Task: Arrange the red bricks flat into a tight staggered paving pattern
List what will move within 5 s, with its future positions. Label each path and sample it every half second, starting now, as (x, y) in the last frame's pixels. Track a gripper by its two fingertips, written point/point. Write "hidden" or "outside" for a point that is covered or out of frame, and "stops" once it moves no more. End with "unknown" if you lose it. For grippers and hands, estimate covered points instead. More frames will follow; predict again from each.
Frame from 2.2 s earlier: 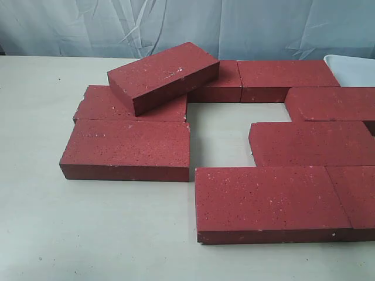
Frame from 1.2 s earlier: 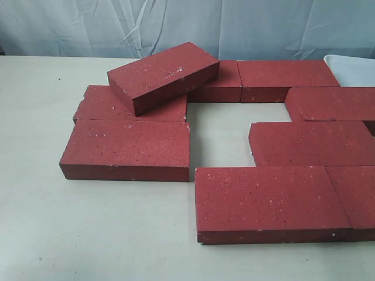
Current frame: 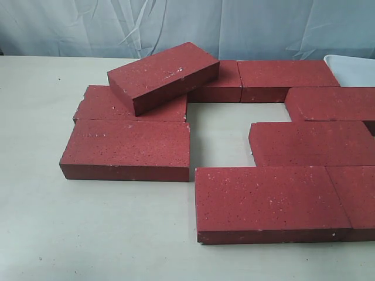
robot's left gripper: outside outside outside outside outside outside outside outside (33, 108)/(34, 108) (42, 112)/(42, 112) (40, 94)/(40, 94)
robot's right gripper: outside outside outside outside outside outside outside (323, 65)/(323, 65) (247, 80)/(247, 80) (208, 87)/(208, 87) (195, 99)/(196, 99)

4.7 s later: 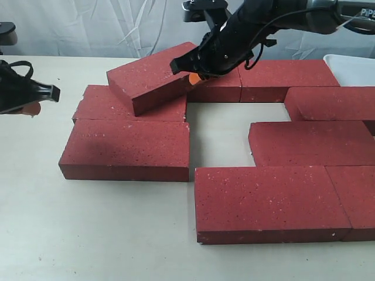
red brick: (163, 78) (163, 78) (158, 76) (153, 74) stops
red brick: (132, 110) (132, 110) (117, 107) (104, 105) (101, 104) (98, 102) (95, 101) stops
red brick: (127, 150) (127, 150) (119, 156) (112, 161) (110, 161) (108, 162) stops
robot's left gripper: (39, 110)/(39, 110) (43, 93)/(43, 93) (44, 91)/(44, 91) (44, 91)/(44, 90) (44, 90)/(45, 90) (45, 89)/(45, 89) (45, 88)/(45, 88) (45, 84)/(45, 84) (47, 80)/(48, 80) (68, 74)/(68, 74) (80, 75)/(80, 75)
robot's right gripper: (193, 83)/(193, 83) (194, 110)/(195, 110) (163, 118)/(163, 118) (131, 123)/(131, 123) (142, 104)/(142, 104) (154, 125)/(154, 125) (114, 128)/(114, 128) (116, 113)/(116, 113) (184, 69)/(184, 69) (221, 38)/(221, 38) (221, 37)/(221, 37)

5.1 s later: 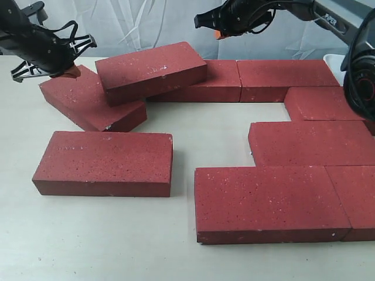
red brick: (152, 73) (152, 73) (152, 73) (153, 72) (154, 67) (163, 58) (197, 65) (198, 85) (181, 104) (181, 108) (180, 108)
red brick: (94, 100) (94, 100) (95, 101) (95, 101) (94, 100) (94, 100) (94, 100) (89, 100) (76, 99) (74, 99) (69, 98)
robot's left gripper: (77, 72)/(78, 72) (96, 80)/(96, 80) (100, 85)/(101, 85) (101, 84)/(101, 84) (99, 75)/(99, 75) (108, 77)/(108, 77) (141, 78)/(141, 78) (147, 106)/(147, 106) (131, 105)/(131, 105) (130, 103)/(133, 104) (116, 103)/(127, 105)
robot's right gripper: (218, 38)/(218, 38) (216, 53)/(216, 53) (208, 59)/(208, 59) (204, 67)/(204, 67) (209, 60)/(209, 60) (218, 38)/(218, 38) (250, 49)/(250, 49) (249, 77)/(249, 77) (234, 102)/(234, 102) (234, 114)/(234, 114) (233, 111)/(233, 111)

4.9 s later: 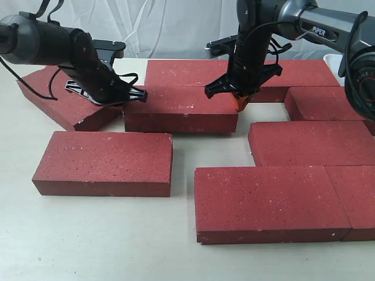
red brick: (181, 109) (176, 104) (175, 114) (175, 114) (175, 114) (175, 114) (180, 113) (183, 112) (185, 112) (187, 112) (200, 112)
robot's left gripper: (120, 106)/(131, 108) (112, 91)/(123, 92) (108, 97)/(119, 99) (98, 95)/(99, 95) (109, 90)/(109, 90) (118, 112)/(118, 112) (125, 110)/(125, 110) (128, 108)/(129, 108) (131, 110)/(131, 110) (132, 110)/(132, 110) (145, 109)/(145, 109)
robot's right gripper: (235, 112)/(235, 112) (232, 111)/(232, 111) (243, 103)/(243, 103) (215, 76)/(215, 76) (213, 92)/(213, 92) (206, 97)/(206, 97) (206, 112)/(206, 112) (208, 128)/(208, 128) (213, 134)/(213, 134) stops

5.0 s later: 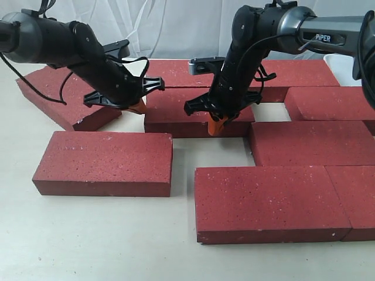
red brick: (200, 112) (201, 112) (201, 112) (201, 112) (201, 112) (200, 112) (205, 112) (218, 112) (229, 112) (235, 112) (244, 112)
robot's left gripper: (145, 109)/(145, 109) (154, 104)/(154, 103) (141, 100)/(141, 100) (143, 119)/(143, 119) (146, 117)/(146, 117) (145, 115)/(146, 115) (155, 117)/(155, 116) (164, 112)/(164, 112) (175, 117)/(176, 117) (184, 116)/(184, 116) (192, 116)/(192, 116)
robot's right gripper: (211, 134)/(211, 134) (211, 134)/(211, 134) (211, 135)/(211, 135) (203, 132)/(203, 132) (201, 130)/(201, 130) (201, 128)/(201, 128) (199, 118)/(199, 118) (205, 113)/(205, 113) (216, 109)/(216, 109) (221, 108)/(221, 108) (221, 107)/(221, 107)

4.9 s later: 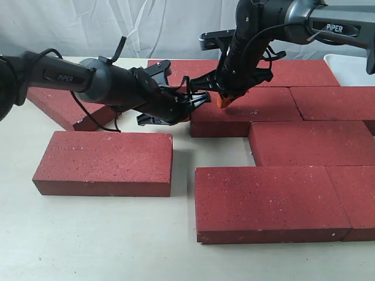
red brick: (106, 163) (106, 163) (106, 163) (106, 163) (106, 163) (106, 163) (106, 163) (105, 163) (105, 161) (108, 158) (116, 155)
robot's left gripper: (191, 116)/(191, 116) (185, 116)/(185, 116) (156, 108)/(156, 108) (119, 110)/(119, 110) (60, 113)/(60, 113) (35, 113)/(36, 113) (40, 134)/(40, 134) (38, 140)/(38, 140) (35, 146)/(35, 146) (51, 155)/(52, 155) (63, 149)/(63, 149)
robot's right gripper: (221, 107)/(221, 107) (220, 106)/(220, 106) (222, 96)/(222, 96) (198, 120)/(198, 120) (183, 145)/(183, 145) (171, 134)/(171, 134) (162, 155)/(162, 155) (153, 169)/(153, 169) (154, 164)/(154, 164) (157, 162)/(157, 162) (163, 162)/(163, 162)

